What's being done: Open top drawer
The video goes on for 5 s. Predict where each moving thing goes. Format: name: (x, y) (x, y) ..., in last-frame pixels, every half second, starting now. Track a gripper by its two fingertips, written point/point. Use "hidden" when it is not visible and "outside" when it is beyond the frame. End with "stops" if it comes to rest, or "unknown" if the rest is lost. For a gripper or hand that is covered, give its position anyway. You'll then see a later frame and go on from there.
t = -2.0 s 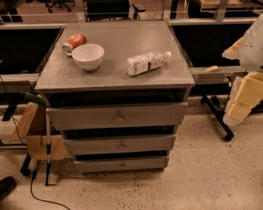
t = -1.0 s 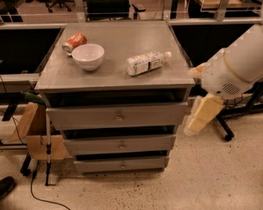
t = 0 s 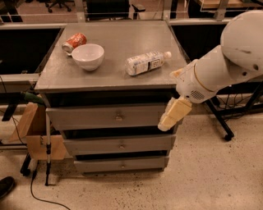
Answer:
grey wooden drawer: (117, 110) (117, 110) (117, 110) (117, 110) (117, 110) (117, 110) (117, 110) (117, 110) (117, 112) (116, 117) (117, 118)
robot gripper with yellow fingers: (171, 75)/(162, 129) (165, 79)/(157, 131) (159, 87)/(150, 136) (146, 90)/(139, 136) (138, 93)/(133, 137) (135, 93)/(130, 136) (133, 94)/(128, 134) (133, 102)/(130, 128) (135, 112)/(134, 121) (135, 117)/(135, 126) (137, 121)/(137, 128)

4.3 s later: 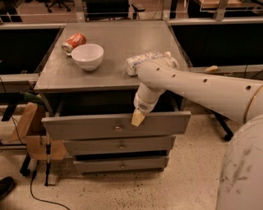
grey wooden drawer: (116, 116) (117, 118) (117, 119) (117, 119) (117, 119) (117, 119) (117, 120) (117, 123) (116, 126) stops
robot gripper with yellow fingers: (135, 116)/(135, 125) (136, 119)/(136, 127) (137, 121)/(137, 129) (141, 119)/(139, 134) (144, 113)/(140, 146) (144, 111)/(141, 151) (143, 119)/(142, 144) (144, 127)/(144, 139) (145, 133)/(145, 141) (145, 133)/(146, 142) (146, 134)/(147, 143)

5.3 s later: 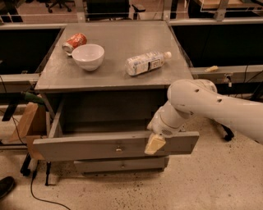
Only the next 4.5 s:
grey wooden drawer: (116, 127) (116, 127) (116, 127) (116, 127) (116, 128) (116, 130) (116, 132) (116, 133) stops
robot gripper with yellow fingers: (148, 128)/(148, 153) (151, 119)/(149, 160) (154, 117)/(151, 164) (157, 123)/(154, 171) (159, 128)/(155, 174) (159, 136)/(157, 165) (158, 144)/(158, 156) (158, 146)/(159, 159) (159, 147)/(159, 160) (159, 148)/(159, 161)

